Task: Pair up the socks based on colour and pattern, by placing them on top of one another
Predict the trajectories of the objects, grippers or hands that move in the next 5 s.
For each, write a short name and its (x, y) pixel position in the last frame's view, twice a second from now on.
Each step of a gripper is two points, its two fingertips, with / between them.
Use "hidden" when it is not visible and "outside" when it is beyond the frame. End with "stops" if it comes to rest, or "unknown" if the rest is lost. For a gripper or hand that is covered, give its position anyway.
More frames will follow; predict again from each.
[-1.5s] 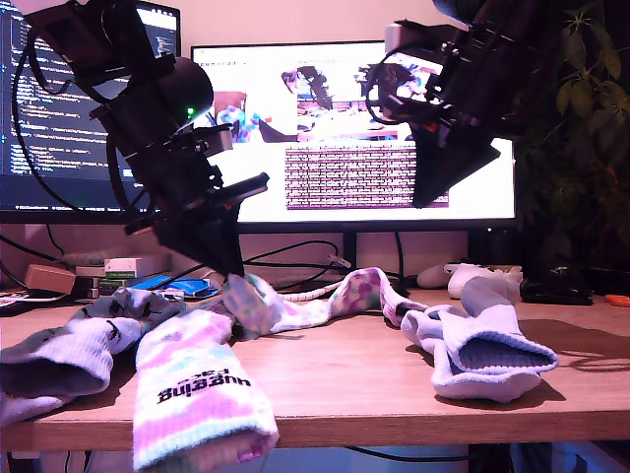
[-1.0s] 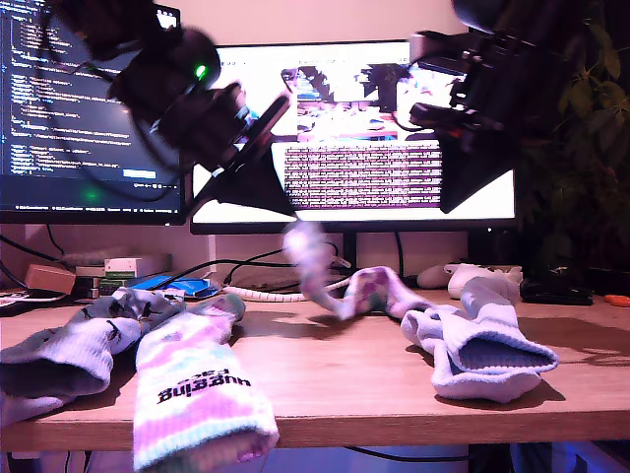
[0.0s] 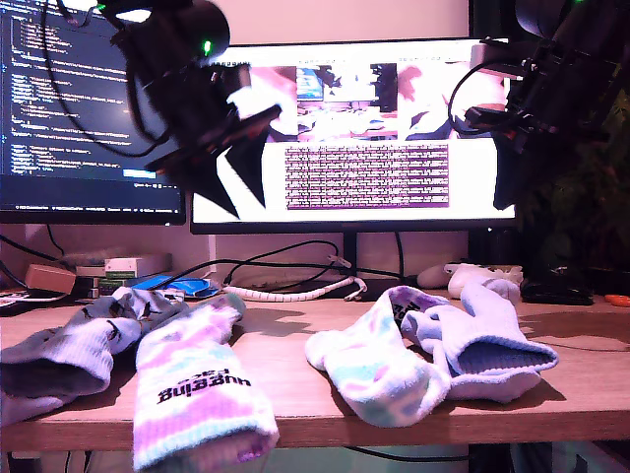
tie-dye Hugging Face sock: (200, 389) (198, 390) (196, 392) (198, 389) (209, 383) (227, 380) (245, 377) (252, 375) stops
left gripper: (239, 219)/(266, 209) (239, 251)/(258, 244) (239, 284)/(250, 279) (256, 290)/(262, 287) (281, 272)/(290, 267) (280, 277)/(296, 266) (279, 283)/(303, 265) (265, 258)/(286, 243) (242, 215)/(254, 207) (224, 183)/(230, 179) (198, 167)/(205, 163)
right gripper: (494, 207)/(500, 210) (493, 206)/(499, 209) (493, 205)/(499, 208) (492, 205)/(498, 208) (484, 205)/(491, 208) (463, 204)/(472, 207) (442, 204)/(453, 207) (417, 223)/(434, 230) (390, 253)/(413, 267) (368, 281)/(399, 296) (362, 314)/(402, 319)

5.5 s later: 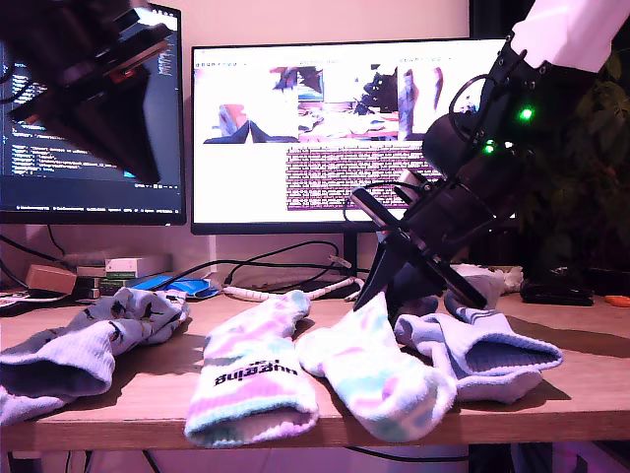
pastel tie-dye sock: (376, 365) (376, 246) (337, 205) (287, 177) (272, 187) (230, 227) (220, 256) (254, 280) (259, 302) (269, 316) (277, 319)
left gripper: (152, 185)/(159, 180) (153, 177)/(161, 171) (146, 179)/(154, 174) (107, 172)/(115, 167) (94, 171)/(103, 166) (94, 169)/(103, 164) (90, 172)/(98, 168) (86, 176)/(94, 171) (82, 181)/(91, 176) (87, 184)/(96, 178) (93, 185)/(102, 179)
right gripper: (354, 309)/(382, 313) (336, 138)/(366, 139) (306, 75)/(337, 82) (232, 33)/(270, 30) (206, 32)/(246, 29) (174, 66)/(216, 64) (169, 118)/(209, 118) (220, 166)/(251, 163) (233, 225)/(264, 227) (255, 258)/(292, 262) (285, 252)/(320, 256)

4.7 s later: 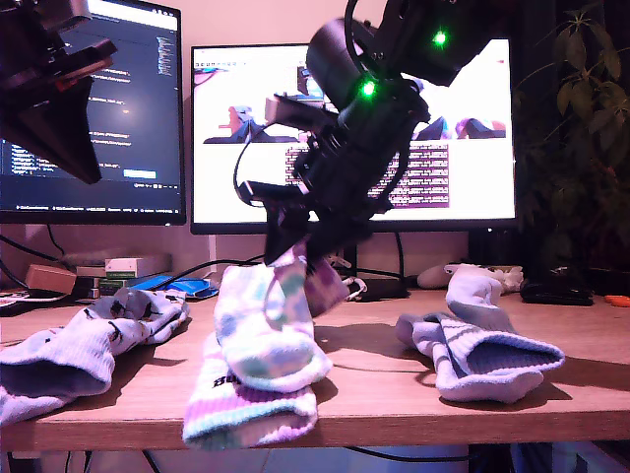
pastel tie-dye sock: (274, 319) (279, 319) (283, 319) (287, 319) (287, 319) (286, 319) (281, 319) (275, 318) (267, 316) (259, 314) (255, 315)
left gripper: (92, 184)/(100, 178) (94, 185)/(103, 179) (96, 186)/(105, 180) (98, 186)/(107, 180) (98, 186)/(107, 180) (99, 186)/(107, 180) (99, 185)/(108, 179) (100, 184)/(109, 178) (102, 183)/(110, 177) (103, 183)/(112, 177) (107, 181)/(116, 175)
right gripper: (266, 264)/(307, 268) (297, 245)/(328, 248) (329, 225)/(349, 229) (354, 226)/(365, 229) (350, 289)/(358, 292) (332, 292)/(340, 295) (324, 297)/(333, 300) (311, 290)/(320, 294) (295, 277)/(302, 280) (279, 264)/(285, 267) (285, 263)/(294, 267)

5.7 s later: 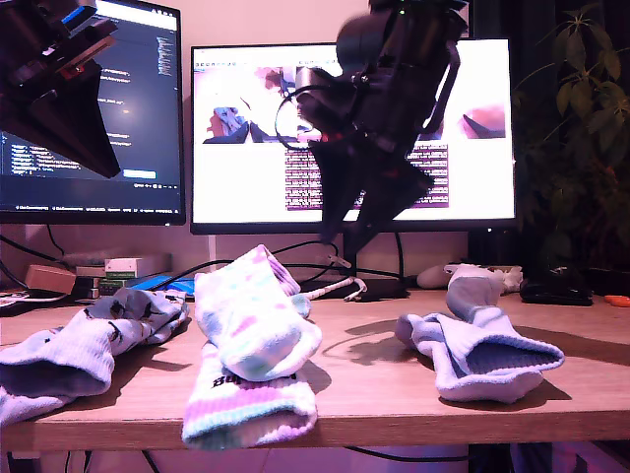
pastel tie-dye sock: (255, 315) (252, 317) (243, 316) (230, 311) (245, 320) (252, 329) (259, 338) (263, 343) (263, 343) (272, 345) (285, 348)
right gripper: (326, 243)/(348, 255) (294, 293)/(328, 312) (258, 317)/(293, 335) (229, 293)/(253, 292) (257, 291)/(282, 288) (265, 260)/(285, 261) (274, 230)/(288, 233) (264, 200)/(272, 205) (239, 205)/(245, 210) (247, 263)/(254, 266) (282, 291)/(290, 294)

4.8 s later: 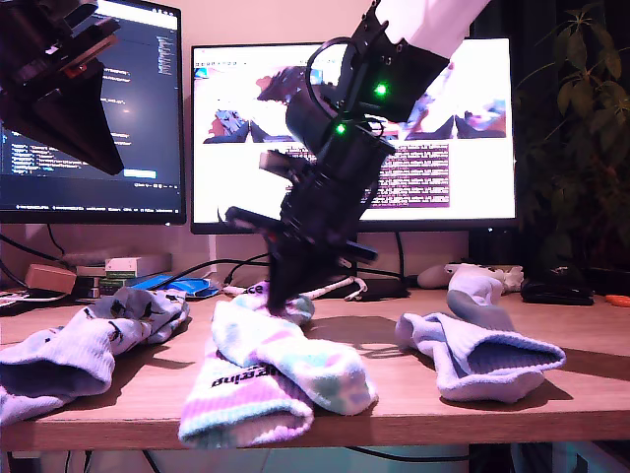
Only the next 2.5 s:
left gripper: (114, 175)/(123, 169) (113, 172)/(122, 166) (112, 169)/(121, 163) (94, 141)/(102, 135) (50, 88)/(58, 81) outside
right gripper: (269, 310)/(277, 313) (302, 261)/(309, 264) (335, 213)/(342, 216) (403, 148)/(409, 151) outside outside

